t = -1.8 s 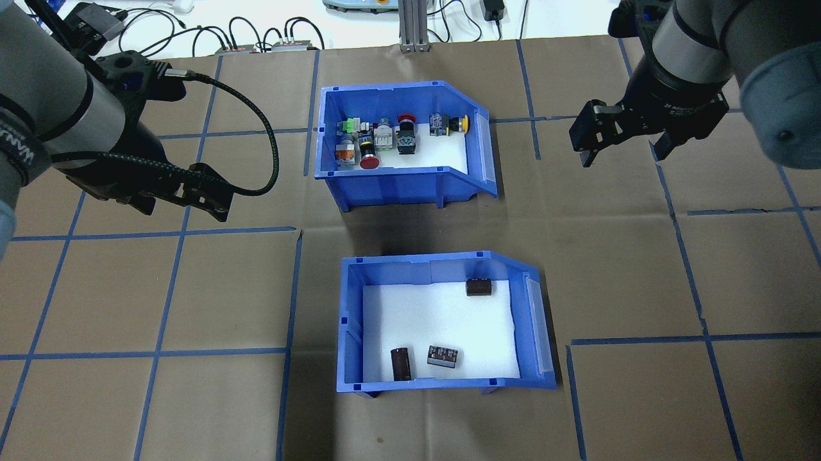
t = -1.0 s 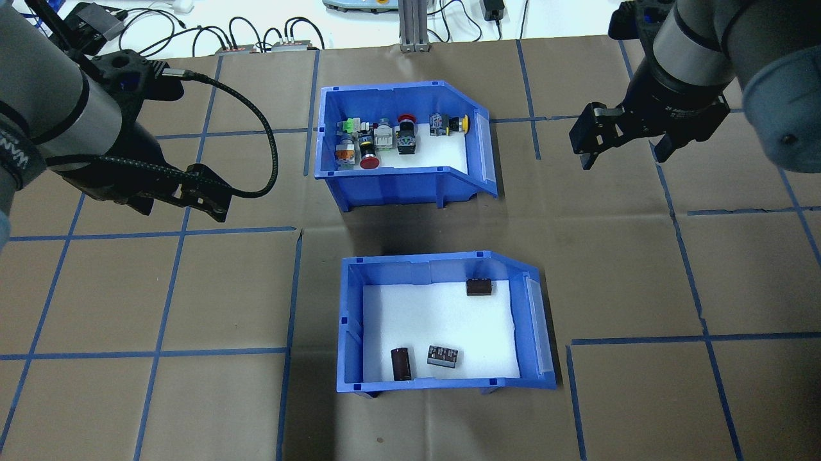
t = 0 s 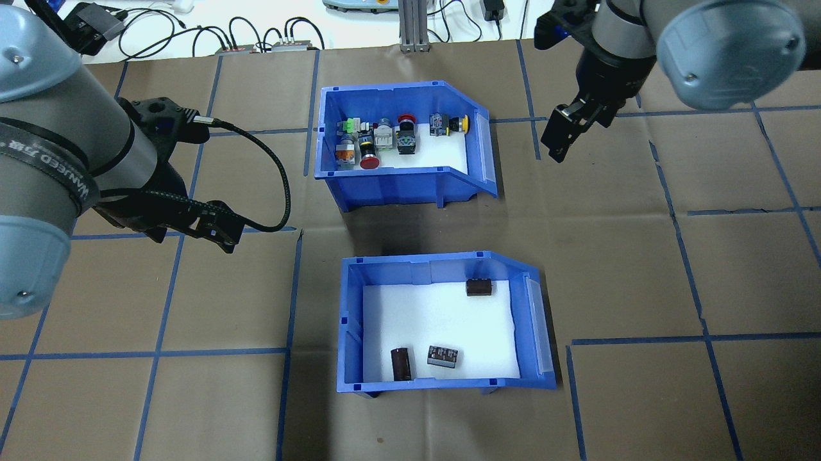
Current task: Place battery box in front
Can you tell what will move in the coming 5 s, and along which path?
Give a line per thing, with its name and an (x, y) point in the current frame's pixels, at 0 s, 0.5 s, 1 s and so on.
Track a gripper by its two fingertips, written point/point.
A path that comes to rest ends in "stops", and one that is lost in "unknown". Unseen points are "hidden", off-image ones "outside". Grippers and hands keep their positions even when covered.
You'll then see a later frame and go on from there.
blue bin with push buttons: (405, 145) (405, 145) (405, 145) (405, 145) (405, 145) (405, 144) (407, 137) (482, 108) (560, 79) (636, 91) (664, 135)
blue bin with dark batteries: (444, 323) (444, 323) (444, 323) (444, 323) (444, 323) (444, 323) (444, 323) (444, 321) (445, 318) (415, 292) (388, 237)
left gripper: (158, 241)/(230, 251) (203, 266)/(274, 250) (256, 306)/(320, 261) (314, 366)/(354, 304) (354, 403)/(370, 342) (371, 418)/(379, 356) (407, 422)/(404, 365) (414, 418)/(413, 364) (420, 413)/(421, 363) (374, 384)/(381, 339) (337, 315)/(344, 277)
right gripper: (558, 160)/(603, 125) (467, 147)/(490, 104) (396, 149)/(399, 97) (383, 177)/(378, 121) (387, 199)/(383, 144) (387, 195)/(384, 153) (389, 181)/(386, 150) (467, 147)/(467, 116) (550, 114)/(553, 82) (645, 122)/(642, 91) (688, 171)/(681, 140)

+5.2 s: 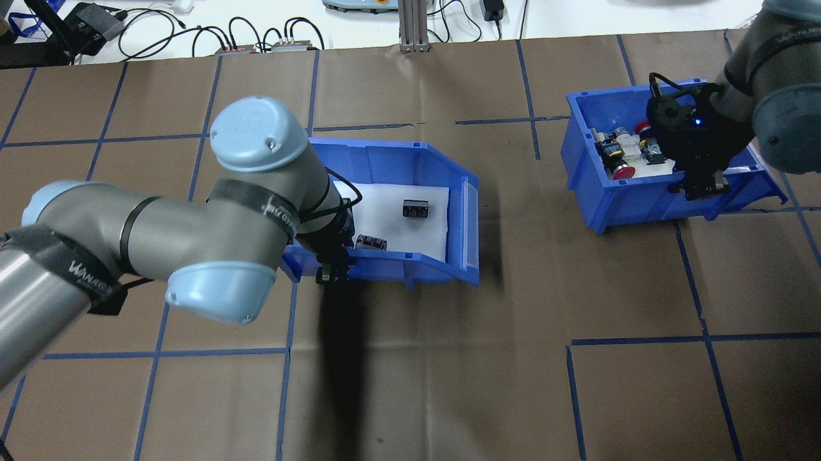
blue bin with push buttons: (667, 156) (680, 173) (681, 177) (677, 184) (662, 220) (616, 253) (547, 267) (485, 281) (459, 292) stops
blue bin with dark batteries: (384, 211) (405, 148) (423, 129) (428, 137) stops
left gripper: (330, 280)/(337, 246) (365, 203)/(368, 174) (391, 176)/(392, 146) (399, 173)/(400, 141) (397, 173)/(404, 132) (330, 167)/(365, 120) (250, 175)/(315, 144) (203, 198)/(278, 190) (188, 211)/(264, 214) (183, 213)/(260, 216) (182, 216)/(257, 218)
right gripper: (697, 196)/(689, 165) (716, 217)/(708, 185) (718, 222)/(709, 190) (716, 228)/(707, 196) (695, 275)/(690, 242) (637, 320)/(635, 284) (557, 355)/(556, 317) (483, 378)/(485, 337) (452, 389)/(454, 347) (453, 387)/(454, 342) (454, 368)/(459, 315)

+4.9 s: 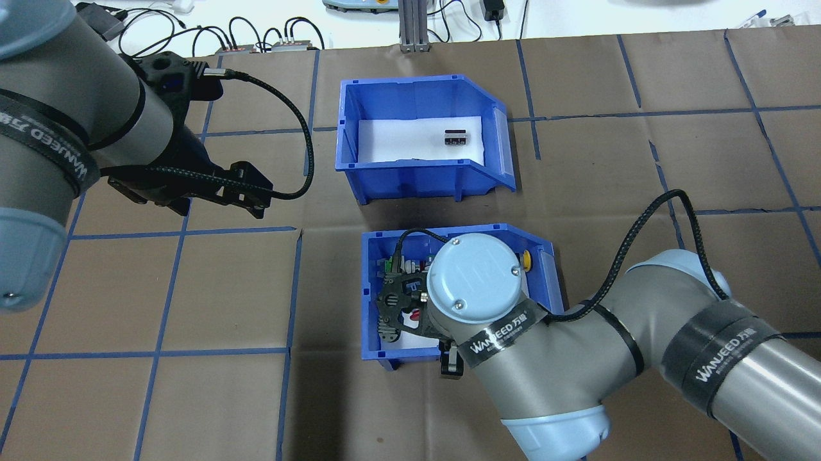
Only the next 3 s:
left gripper: (182, 215)/(258, 218) (177, 221)/(254, 224) (174, 223)/(252, 226) (171, 225)/(248, 229) (168, 229)/(245, 232) (159, 230)/(238, 234) (156, 230)/(236, 234)
right gripper: (452, 375)/(455, 323) (474, 316)/(489, 259) (529, 251)/(561, 203) (578, 177)/(639, 150) (577, 143)/(650, 143) (571, 141)/(645, 144) (568, 142)/(643, 145)

